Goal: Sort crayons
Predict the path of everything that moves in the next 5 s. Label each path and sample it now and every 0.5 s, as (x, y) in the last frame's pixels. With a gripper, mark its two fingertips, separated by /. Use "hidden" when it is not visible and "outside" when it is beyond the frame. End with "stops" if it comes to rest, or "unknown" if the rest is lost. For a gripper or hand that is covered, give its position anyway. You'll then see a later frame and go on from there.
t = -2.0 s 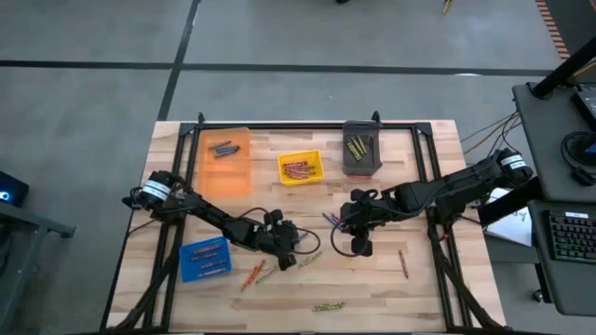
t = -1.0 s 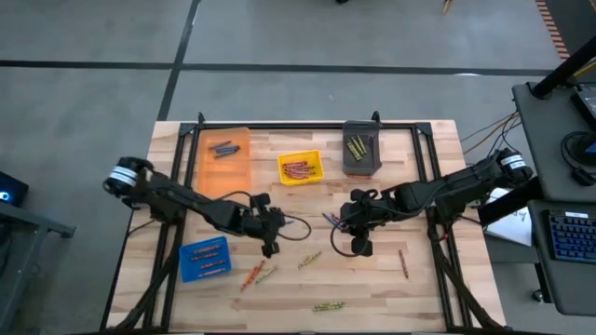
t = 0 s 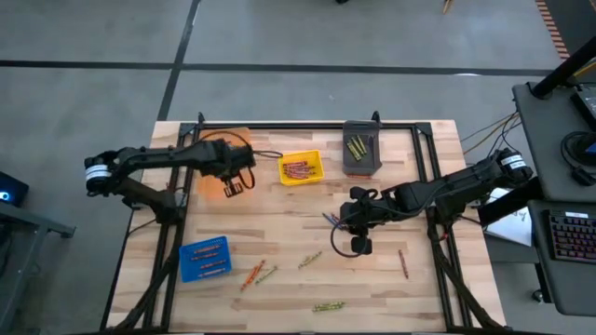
robot's left gripper: (230, 170)/(230, 170) (222, 163)/(222, 163) (224, 159)/(224, 159) (225, 154)/(225, 158) (233, 150)/(236, 154) (252, 144)/(255, 148) (272, 158)/(274, 163) stops
robot's right gripper: (342, 228)/(341, 225) (341, 227)/(341, 224) (341, 226)/(341, 223) (340, 223)/(340, 220) (339, 216)/(340, 213) (361, 211)/(363, 209) (379, 230)/(381, 227) (391, 250)/(397, 244) (401, 262)/(407, 258) (403, 259)/(407, 256) (404, 257)/(404, 257)

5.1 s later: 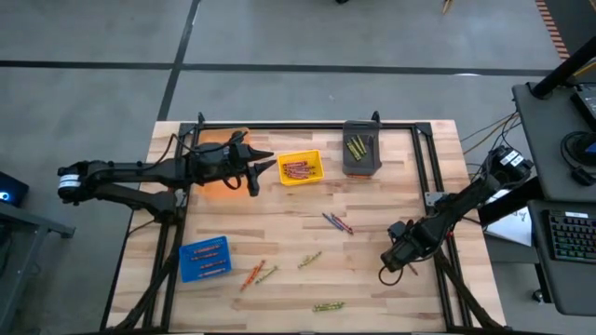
red crayon: (409, 264) hidden (339, 181) (319, 159) (304, 165) (297, 169) stops
robot's left gripper: (274, 155)/(276, 160) (274, 154)/(276, 160) (274, 153)/(277, 158) (275, 150)/(277, 156) (274, 148)/(277, 154) (274, 149)/(277, 154) (276, 170)/(278, 174) (277, 195)/(278, 200) (282, 215)/(283, 219) (293, 225)/(295, 231) (300, 233)/(302, 241)
robot's right gripper: (403, 257)/(404, 257) (375, 230)/(375, 230) (338, 179)/(339, 179) (318, 157)/(319, 157) (303, 164)/(303, 164) (295, 168)/(296, 165) (298, 168)/(299, 164) (318, 192)/(319, 188) (337, 227)/(337, 224) (365, 240)/(365, 237) (376, 245)/(376, 242)

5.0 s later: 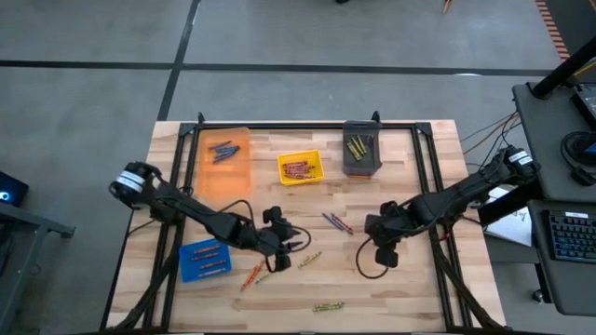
green crayon: (310, 260) (310, 260) (310, 260) (313, 256) (315, 252) (317, 244) (305, 227) (300, 214) (301, 211) (304, 209) (308, 206)
robot's left gripper: (300, 233)/(302, 241) (306, 246)/(308, 257) (309, 253)/(312, 264) (308, 257)/(309, 259) (313, 254)/(313, 254) (319, 247)/(319, 247) (310, 228)/(310, 228) (306, 211)/(306, 211) (307, 210)/(307, 210) (307, 207)/(307, 207) (308, 202)/(308, 208)
robot's right gripper: (376, 245)/(376, 242) (369, 248)/(370, 245) (370, 253)/(371, 250) (368, 252)/(368, 250) (357, 250)/(357, 247) (342, 242)/(342, 239) (337, 229)/(337, 225) (319, 214)/(319, 207) (310, 213)/(311, 201) (307, 207)/(308, 202) (308, 206)/(308, 206)

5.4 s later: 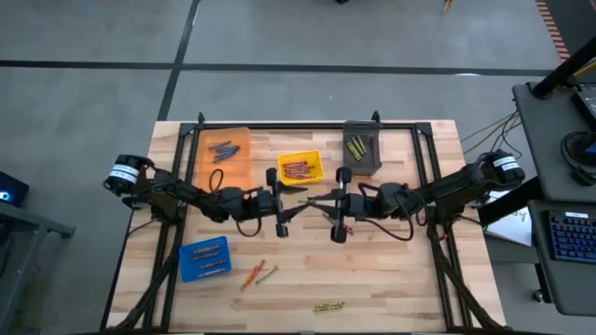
green crayon: (312, 203) (317, 158) hidden hidden (363, 136) hidden hidden hidden (363, 136) stops
robot's left gripper: (308, 190)/(310, 204) (304, 182)/(309, 195) (304, 181)/(309, 194) (297, 174)/(303, 187) (284, 167)/(290, 179) (284, 167)/(290, 180) (286, 172)/(291, 185) (299, 192)/(301, 205) (320, 210)/(320, 224) (329, 213)/(327, 225) (329, 214)/(328, 226)
robot's right gripper: (309, 200)/(309, 200) (313, 158)/(313, 158) (340, 122)/(340, 121) (356, 135)/(356, 135) (357, 139)/(357, 138) (355, 140)/(359, 137) (357, 135)/(361, 132) (351, 156)/(354, 153) (352, 194)/(353, 189) (353, 203)/(354, 199) (353, 203)/(353, 199)

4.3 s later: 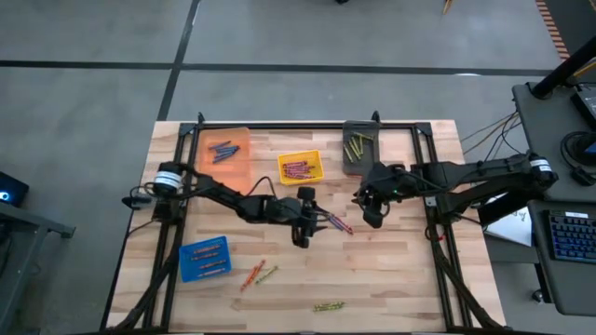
blue crayon: (332, 221) (332, 221) (332, 221) (333, 222) (333, 224) (324, 221) (309, 216) hidden hidden hidden hidden
red crayon: (342, 221) (342, 221) (342, 221) (343, 221) (346, 213) (349, 203) (353, 192) (356, 181) stops
red crayon: (343, 225) (343, 225) (343, 225) (344, 224) (346, 217) (347, 209) (349, 202) (351, 198) stops
robot's left gripper: (328, 213)/(327, 226) (329, 213)/(327, 225) (329, 215)/(328, 224) (329, 218)/(328, 223) (327, 221)/(327, 221) (323, 222)/(323, 222) (304, 214)/(304, 214) (244, 172)/(244, 172) (217, 159)/(217, 159) (226, 160)/(226, 160) (230, 160)/(230, 161)

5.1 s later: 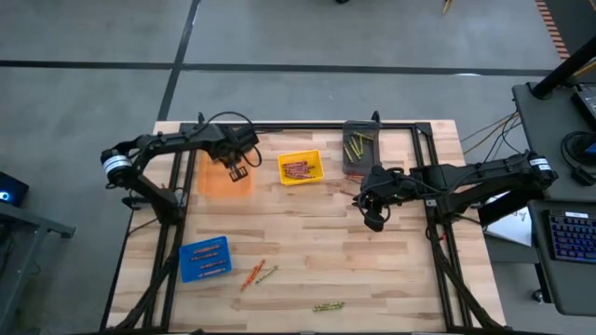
robot's left gripper: (230, 159)/(231, 159) (227, 158)/(227, 158) (226, 157)/(228, 160) (233, 153)/(235, 157) (254, 162)/(257, 166) (259, 171)/(261, 176) (260, 171)/(262, 176) (259, 171)/(262, 175) (259, 170)/(262, 175) (261, 169)/(264, 174) (273, 176)/(275, 181)
robot's right gripper: (353, 204)/(354, 201) (353, 204)/(354, 201) (351, 204)/(352, 201) (351, 204)/(352, 201) (347, 199)/(348, 196) (351, 192)/(352, 190) (355, 196)/(355, 193) (353, 198)/(353, 192) (351, 198)/(351, 193) (350, 198)/(350, 197) (346, 198)/(346, 198)

